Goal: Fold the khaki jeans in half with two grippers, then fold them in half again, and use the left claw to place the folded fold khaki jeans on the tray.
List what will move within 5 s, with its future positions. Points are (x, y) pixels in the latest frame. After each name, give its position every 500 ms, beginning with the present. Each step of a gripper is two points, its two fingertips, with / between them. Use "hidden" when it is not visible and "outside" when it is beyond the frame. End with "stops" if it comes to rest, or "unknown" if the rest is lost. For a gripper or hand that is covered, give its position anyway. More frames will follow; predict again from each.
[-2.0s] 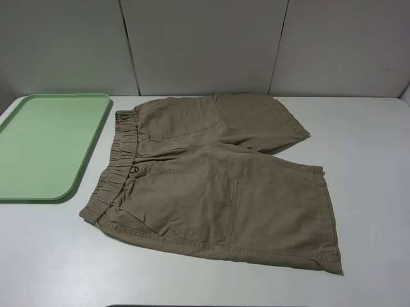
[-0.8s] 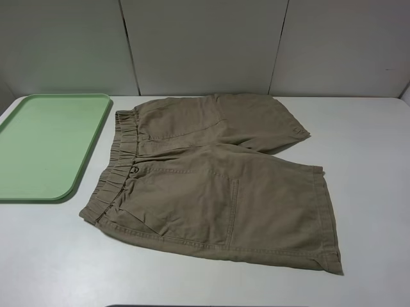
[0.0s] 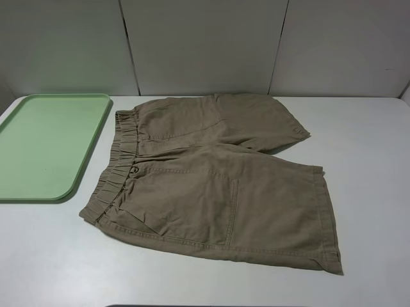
left gripper: outside (13, 207)/(10, 147) (68, 232)/(82, 163) (82, 232)/(100, 173) (79, 234)/(102, 178) (83, 237)/(106, 185) (81, 232)/(102, 181) (85, 236)/(106, 188) (86, 242)/(110, 197) (82, 252)/(110, 207) (81, 256)/(110, 211)
right gripper: outside (367, 169)/(409, 122) (307, 246)/(312, 174) (316, 290)/(311, 221) (314, 291)/(309, 221) (307, 298)/(298, 231) (300, 305)/(290, 240) (299, 305)/(290, 241) stops

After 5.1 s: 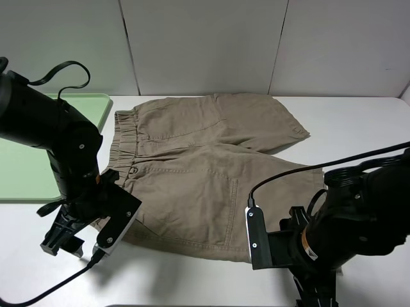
khaki shorts: (215, 182) (215, 182) (215, 182) (215, 182) (215, 183) (215, 180) (215, 177) (214, 180) (212, 180) (210, 171) (206, 162)
left gripper: (81, 256)/(110, 211) (81, 256)/(110, 211) (83, 254)/(109, 213) (86, 251)/(107, 215) (98, 232)/(104, 223) (96, 220)/(100, 215) (92, 208)/(95, 204) (76, 205)/(79, 201) (65, 209)/(67, 204) (70, 191)/(72, 186) (90, 153)/(91, 149)
right gripper: (296, 303)/(287, 240) (291, 298)/(284, 237) (291, 287)/(287, 238) (292, 274)/(290, 241) (290, 259)/(290, 249) (297, 253)/(297, 247) (306, 249)/(307, 243) (321, 257)/(323, 250) (333, 235)/(335, 227) (327, 186)/(329, 180) (285, 127)/(288, 124)

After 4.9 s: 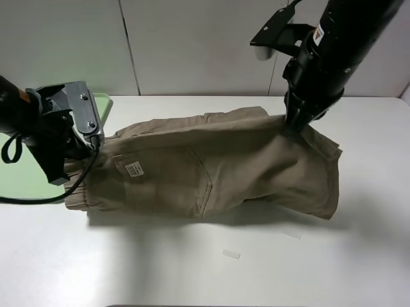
khaki shorts: (206, 164) (202, 155) stops
left gripper: (88, 156)/(89, 152) (99, 141)/(98, 137) (108, 139)/(106, 134) (120, 140)/(110, 130) (120, 142)/(102, 127) (113, 145)/(88, 134) (106, 148)/(73, 140) (42, 161)/(0, 160) outside outside outside
right gripper: (291, 131)/(294, 127) (256, 108)/(261, 105) (251, 118)/(257, 115) (247, 127)/(257, 124) (246, 129)/(260, 125) (246, 134)/(271, 123) (247, 138)/(282, 122) (244, 141)/(284, 125) (243, 141)/(283, 126) (241, 140)/(281, 125) (239, 138)/(280, 123)

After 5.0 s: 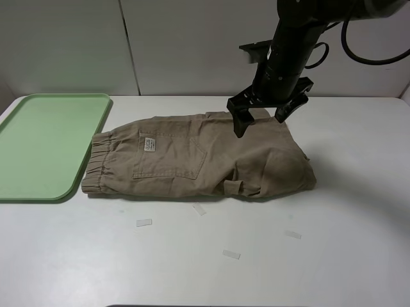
khaki shorts: (202, 156) (202, 156) (202, 156) (202, 156) (202, 156) (202, 156) (204, 155) (245, 148) (291, 146) (305, 148) (290, 152)
right gripper: (239, 138)/(280, 123) (239, 137)/(279, 122) (245, 136)/(285, 121) (266, 141)/(304, 131) (269, 149)/(303, 142) (271, 153)/(298, 146) (279, 152)/(285, 149) (316, 120)/(320, 118) (362, 107)/(367, 106) (361, 104)/(366, 102) (315, 108)/(319, 106)

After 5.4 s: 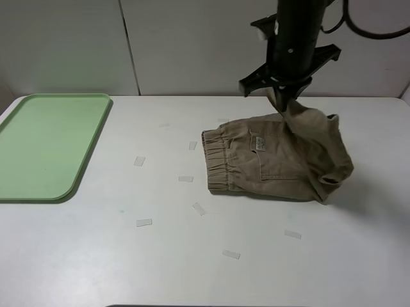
khaki shorts: (280, 155) (264, 155) (261, 158) stops
right gripper: (281, 111)/(286, 109) (241, 141)/(246, 139) (220, 151)/(254, 136) (208, 158)/(252, 135) (215, 125)/(262, 97) (271, 103)/(334, 82) (357, 129)/(397, 133) outside outside outside outside

